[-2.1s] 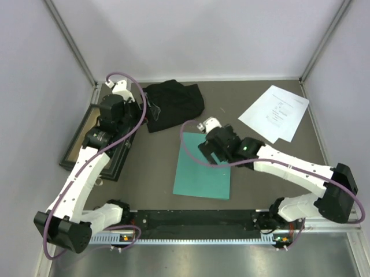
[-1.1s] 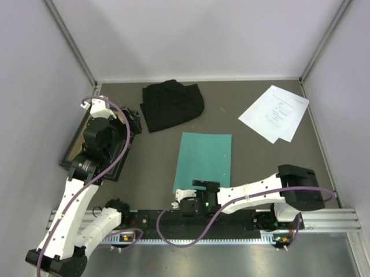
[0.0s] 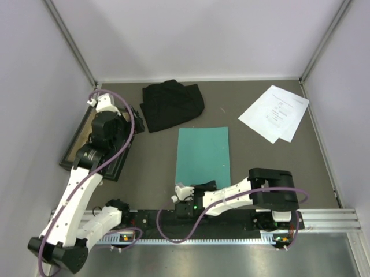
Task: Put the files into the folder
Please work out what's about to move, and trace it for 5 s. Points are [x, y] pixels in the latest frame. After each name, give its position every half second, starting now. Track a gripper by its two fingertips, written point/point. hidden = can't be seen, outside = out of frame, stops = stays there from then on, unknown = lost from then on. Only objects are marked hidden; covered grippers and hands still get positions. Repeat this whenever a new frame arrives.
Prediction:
teal folder: [203, 158] [203, 158] [203, 158] [195, 161] [193, 162] [193, 162] [193, 162] [193, 162] [193, 162] [193, 162] [191, 165]
robot's left gripper: [122, 127]/[141, 119] [148, 150]/[161, 142] [167, 163]/[180, 156] [165, 163]/[178, 157] [163, 161]/[176, 155] [166, 172]/[178, 166] [166, 174]/[178, 167] [167, 173]/[178, 166] stops
robot's right gripper: [213, 180]/[213, 180] [214, 173]/[216, 170] [224, 163]/[241, 157] [214, 172]/[223, 170] [210, 143]/[226, 141] [204, 131]/[212, 130] [202, 135]/[209, 134] [203, 133]/[210, 132] [205, 130]/[211, 130] [205, 134]/[209, 133] [205, 136]/[207, 136]

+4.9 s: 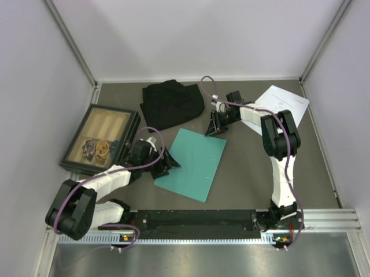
teal folder: [191, 164] [190, 165] [190, 166] [190, 166] [190, 166] [190, 165] [190, 163] [191, 156] [193, 153] [195, 153] [190, 150]
robot's left gripper: [169, 173]/[180, 166] [170, 172]/[181, 165] [150, 152]/[165, 142] [124, 157]/[137, 141] [125, 163]/[138, 147] [126, 163]/[137, 147] [126, 165]/[138, 149] [129, 164]/[142, 149] [146, 169]/[157, 156] [160, 168]/[166, 156] [172, 156]/[172, 156]
robot's right gripper: [205, 136]/[207, 136] [202, 138]/[211, 137] [208, 151]/[225, 140] [195, 195]/[200, 182] [192, 203]/[194, 192] [194, 200]/[196, 192] [198, 196]/[199, 188] [201, 183]/[201, 183] [205, 177]/[205, 177] [206, 178]/[206, 178] [201, 189]/[210, 180]

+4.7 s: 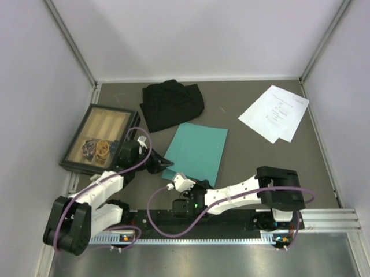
teal folder: [196, 154] [185, 146] [186, 149] [195, 158] [198, 160] [205, 164] [180, 174] [195, 170] [199, 171] stops
robot's left gripper: [173, 163]/[173, 163] [165, 149]/[165, 149] [174, 153]/[174, 153] [189, 157]/[189, 157] [191, 158]/[191, 158] [177, 152]/[190, 153] [166, 146]/[178, 144] [189, 155]/[199, 154] [212, 158]/[221, 158] [220, 158]/[231, 158] [246, 132]/[256, 132]
robot's right gripper: [206, 180]/[206, 179] [191, 197]/[209, 182] [195, 131]/[218, 132] [189, 131]/[208, 130] [198, 132]/[199, 132] [202, 143]/[202, 143] [197, 143]/[197, 143] [234, 141]/[234, 141] [250, 153]/[265, 156] [252, 132]/[271, 138] [271, 126]/[284, 138]

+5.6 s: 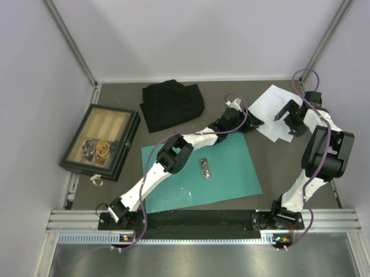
white sheet with centred title text: [273, 113] [273, 113] [273, 113] [271, 111] [269, 109] [268, 109] stops
white sheet with paragraph of text: [281, 113] [281, 113] [281, 113] [279, 112] [277, 111] stops
robot's left gripper: [259, 125]/[263, 122] [261, 121]/[264, 119] [256, 120]/[256, 120] [255, 120]/[255, 120] [255, 121]/[255, 121] stops
robot's right gripper: [276, 121]/[289, 133] [276, 120]/[288, 132] [274, 121]/[287, 133] [272, 118]/[283, 130] [269, 114]/[278, 127] [272, 114]/[282, 127] [275, 111]/[285, 124] [270, 106]/[279, 119] [265, 113]/[276, 125] [264, 116]/[275, 129] [260, 115]/[270, 127]

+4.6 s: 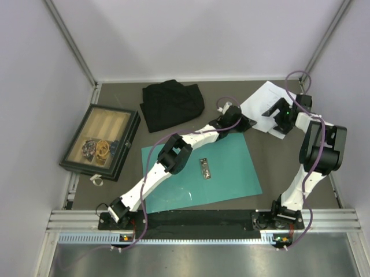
white sheet with centred title text: [267, 106] [267, 107] [268, 106] [268, 102] [250, 96] [193, 125] [194, 138] [190, 150] [184, 156] [183, 159] [186, 162]
robot's left gripper: [255, 123]/[255, 123] [255, 124]/[255, 124] [255, 124]/[255, 124] [244, 128]/[252, 123] [192, 134]/[204, 132] [147, 171]/[159, 164] [144, 183]/[154, 175] [142, 186]/[151, 178] [141, 188]/[151, 181] stops
robot's right gripper: [262, 116]/[273, 128] [260, 115]/[270, 127] [266, 122]/[267, 124] [273, 115]/[273, 115] [235, 98]/[235, 98] [203, 136]/[203, 136] [203, 154]/[203, 154] [197, 163]/[197, 163] [194, 167]/[194, 167] [193, 173]/[193, 173] [193, 176]/[203, 172]

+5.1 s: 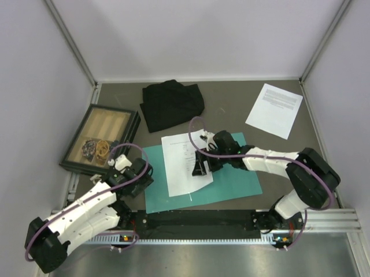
white sheet with centred title text: [186, 163] [184, 162] [178, 165] [178, 171] [179, 171] [179, 169] [175, 171] [175, 172] [172, 175] stops
robot's left gripper: [139, 190]/[150, 181] [138, 191]/[148, 183] [138, 192]/[147, 184] [141, 191]/[152, 182] [142, 191]/[155, 179] [144, 191]/[157, 178] stops
robot's right gripper: [193, 174]/[204, 169] [192, 157]/[204, 154] [195, 158]/[195, 158] [198, 169]/[198, 169] [198, 167]/[198, 167] [198, 165]/[198, 165] [195, 168]/[195, 168] [193, 172]/[193, 172] [191, 173]/[191, 173] [188, 174]/[188, 174] [188, 175]/[188, 175]

